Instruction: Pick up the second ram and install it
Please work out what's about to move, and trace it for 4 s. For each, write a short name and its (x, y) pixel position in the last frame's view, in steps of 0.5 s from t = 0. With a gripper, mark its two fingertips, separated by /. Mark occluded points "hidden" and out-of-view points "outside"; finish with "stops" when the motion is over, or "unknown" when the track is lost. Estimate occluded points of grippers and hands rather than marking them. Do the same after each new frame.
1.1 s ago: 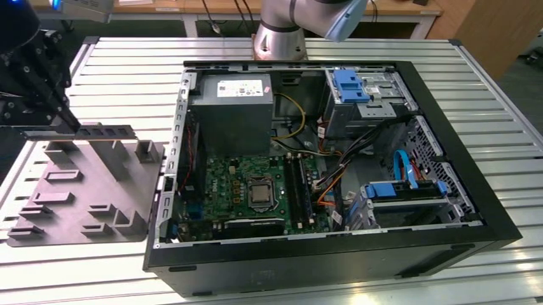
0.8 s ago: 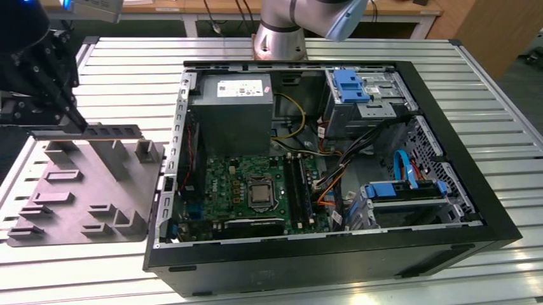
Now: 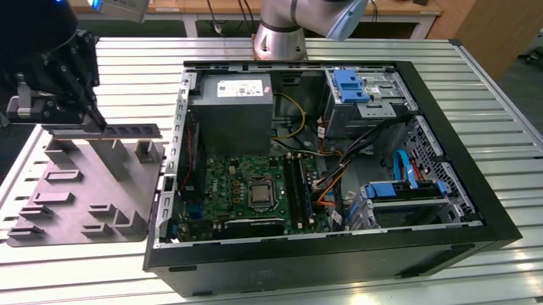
RAM stick: (105, 131) (119, 131) (133, 130) (147, 130) (160, 129) (173, 129) (185, 129) (197, 128) (209, 128)
gripper: (102, 137)/(102, 138) (116, 136)/(116, 137) (130, 135)/(130, 136) (144, 135)/(144, 136) (158, 134)/(157, 135) (171, 134)/(170, 135) (183, 133)/(182, 134) (194, 133)/(194, 134) (207, 132)/(206, 133)

